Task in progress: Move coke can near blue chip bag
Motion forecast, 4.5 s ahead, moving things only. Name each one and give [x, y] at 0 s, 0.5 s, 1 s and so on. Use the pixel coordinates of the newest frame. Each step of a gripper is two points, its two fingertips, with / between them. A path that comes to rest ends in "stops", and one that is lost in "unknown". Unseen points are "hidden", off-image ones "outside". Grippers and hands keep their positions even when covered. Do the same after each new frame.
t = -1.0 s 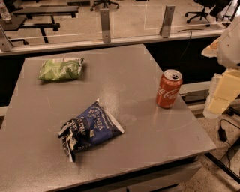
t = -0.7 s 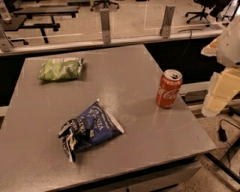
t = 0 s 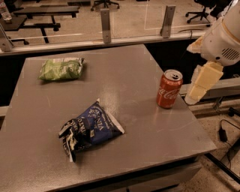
red coke can: [169, 89] [169, 89] [169, 89] [168, 90] [162, 88] [145, 86] [130, 93] [127, 97] [125, 102] [125, 102]
robot gripper with yellow fingers: [189, 102]/[188, 49] [181, 100]/[181, 53] [179, 102]/[177, 59] [172, 96]/[172, 71] [164, 92]/[165, 73] [147, 90]/[148, 71] [132, 97]/[132, 77] [130, 101]/[130, 80] [129, 106]/[127, 84] [128, 107]/[127, 84]

